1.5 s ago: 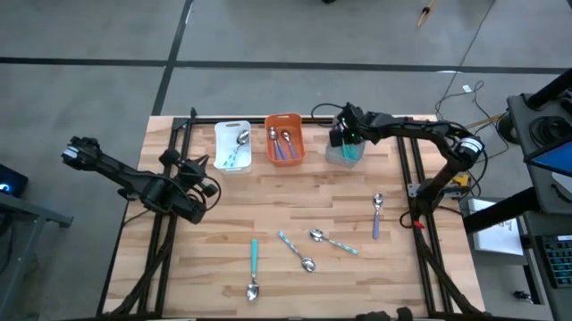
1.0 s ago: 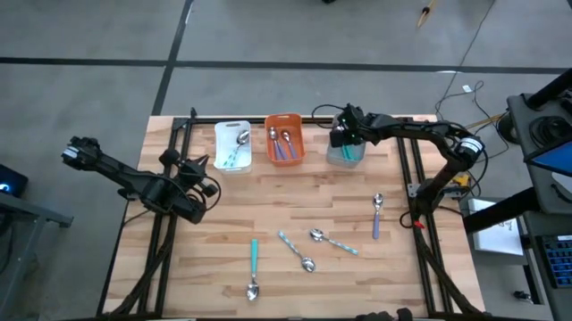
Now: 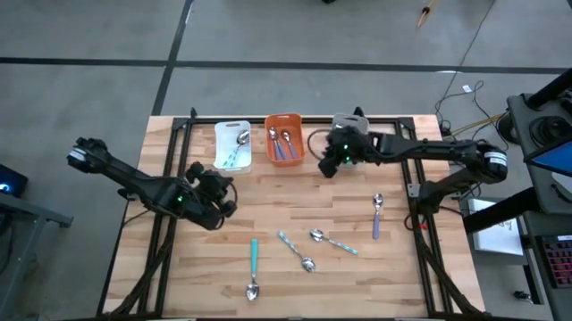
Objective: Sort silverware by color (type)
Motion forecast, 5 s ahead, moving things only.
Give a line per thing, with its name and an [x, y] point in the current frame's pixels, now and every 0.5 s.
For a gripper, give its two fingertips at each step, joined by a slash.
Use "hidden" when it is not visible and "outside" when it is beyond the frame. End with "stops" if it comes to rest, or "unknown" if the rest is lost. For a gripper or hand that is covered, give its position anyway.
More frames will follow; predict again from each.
spoon with light blue patterned handle: [333, 242] [333, 242] [333, 242] [333, 242] [333, 242] [333, 242] [333, 241] [334, 240] [331, 237] [314, 221] [293, 200]
robot's left gripper: [232, 178]/[232, 178] [239, 182]/[239, 182] [237, 171]/[237, 171] [226, 144]/[226, 144] [244, 176]/[244, 176] [251, 191]/[251, 191] [242, 180]/[242, 180] [242, 175]/[242, 175] [244, 175]/[244, 175] [249, 174]/[249, 174] [264, 189]/[263, 197]
robot's right gripper: [321, 152]/[324, 149] [313, 166]/[316, 162] [297, 152]/[300, 148] [321, 186]/[323, 183] [333, 233]/[335, 226] [337, 249]/[339, 244] [328, 242]/[332, 236] [332, 245]/[334, 239] [333, 241]/[333, 241] [309, 223]/[309, 223] [287, 196]/[287, 196]

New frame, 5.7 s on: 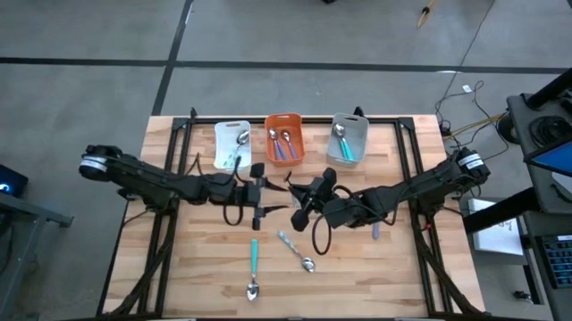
spoon with light blue patterned handle: [293, 191] [294, 188] [290, 187] [281, 188] [266, 186] [266, 189] [268, 190] [270, 191] [275, 178] [276, 163] [275, 161]
robot's left gripper: [288, 191]/[288, 204] [294, 190]/[295, 203] [294, 187]/[294, 193] [284, 189]/[284, 190] [269, 191]/[269, 192] [266, 198]/[266, 199] [272, 199]/[272, 199] [272, 198]/[272, 200] [268, 185]/[270, 192] [264, 164]/[270, 171] [270, 163]/[275, 170]
robot's right gripper: [289, 186]/[290, 186] [291, 182]/[291, 182] [287, 184]/[287, 184] [284, 182]/[287, 176] [284, 188]/[283, 177] [280, 188]/[280, 177] [269, 187]/[268, 177] [268, 183]/[268, 183] [271, 176]/[271, 176] [275, 156]/[275, 156] [276, 152]/[276, 152]

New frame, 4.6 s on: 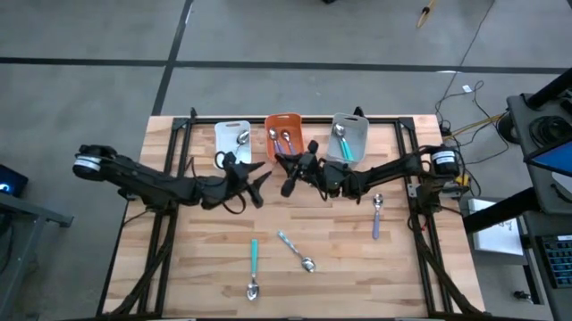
spoon with light blue patterned handle: [275, 161] [275, 161] [274, 160] [273, 159] [272, 158] [249, 150] [234, 128] [230, 129] [236, 138] [241, 146] [242, 147]
robot's left gripper: [265, 163]/[270, 170] [270, 163]/[275, 169] [271, 164]/[274, 168] [273, 166]/[273, 166] [271, 167]/[272, 168] [250, 156]/[250, 156] [232, 137]/[232, 137] [228, 134]/[228, 134] [229, 145]/[229, 145] [230, 147]/[232, 148] [237, 147]/[239, 149]
robot's right gripper: [276, 154]/[276, 154] [276, 152]/[276, 152] [276, 153]/[276, 153] [276, 153]/[276, 153] [276, 154]/[277, 152] [278, 154]/[283, 147] [289, 145]/[295, 138] [304, 124]/[310, 118] [311, 120]/[317, 114] [311, 120]/[318, 114] [307, 138]/[313, 132]

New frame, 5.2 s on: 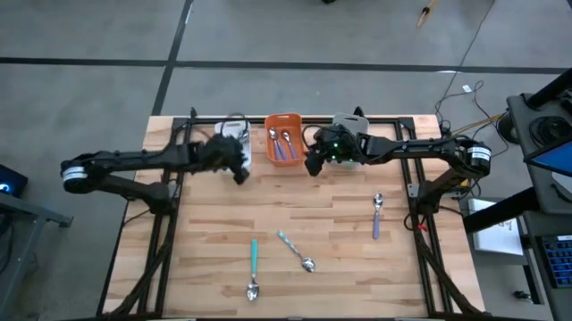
spoon with purple handle: [376, 215] [376, 215] [376, 215] [376, 215] [376, 215] [376, 215] [376, 215] [376, 215] [376, 215] [368, 214] [351, 213]
robot's left gripper: [245, 155]/[246, 157] [255, 185]/[255, 188] [254, 183]/[255, 186] [254, 183]/[255, 186] [254, 183]/[255, 186] [253, 179]/[254, 181] [253, 179]/[254, 182] [257, 175]/[258, 178] stops
robot's right gripper: [303, 151]/[308, 146] [303, 181]/[307, 175] [335, 202]/[340, 197] [347, 209]/[354, 205] [315, 216]/[320, 211] [305, 233]/[308, 225] [321, 239]/[324, 231] [358, 220]/[362, 216] [372, 214]/[381, 210] [371, 217]/[379, 214] [367, 214]/[368, 213]

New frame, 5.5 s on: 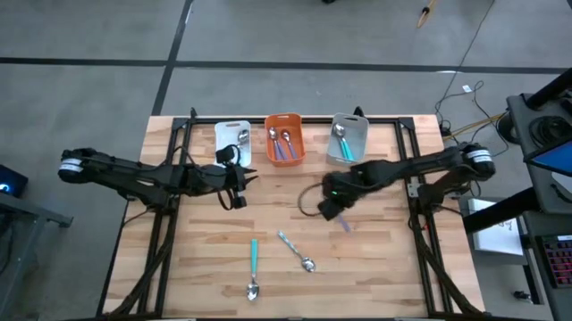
spoon with purple handle: [336, 212] [298, 184] [284, 147] [286, 138] [286, 140] [284, 143] stops
robot's right gripper: [332, 208]/[333, 208] [293, 183]/[294, 182] [279, 139]/[280, 138] [283, 134]/[283, 134] [283, 137]/[284, 137] [281, 137]/[285, 136] [275, 138]/[280, 135] [278, 163]/[282, 158] [283, 199]/[285, 193] [288, 222]/[289, 215] [288, 221]/[288, 214]

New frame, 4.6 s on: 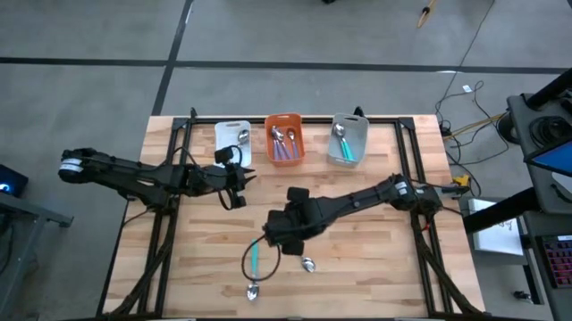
robot's left gripper: [255, 171]/[256, 174] [255, 171]/[256, 174] [255, 172]/[256, 175] [255, 173]/[256, 176] [256, 173]/[257, 176] [257, 172]/[258, 176] [271, 197]/[272, 201] [287, 224]/[287, 228] [293, 237]/[290, 243] [293, 241]/[289, 249] [293, 246]/[293, 247]
robot's right gripper: [288, 222]/[289, 215] [288, 220]/[288, 213] [287, 216]/[288, 209] [286, 212]/[287, 205] [288, 209]/[288, 204] [297, 205]/[298, 200] [307, 199]/[308, 193] stops

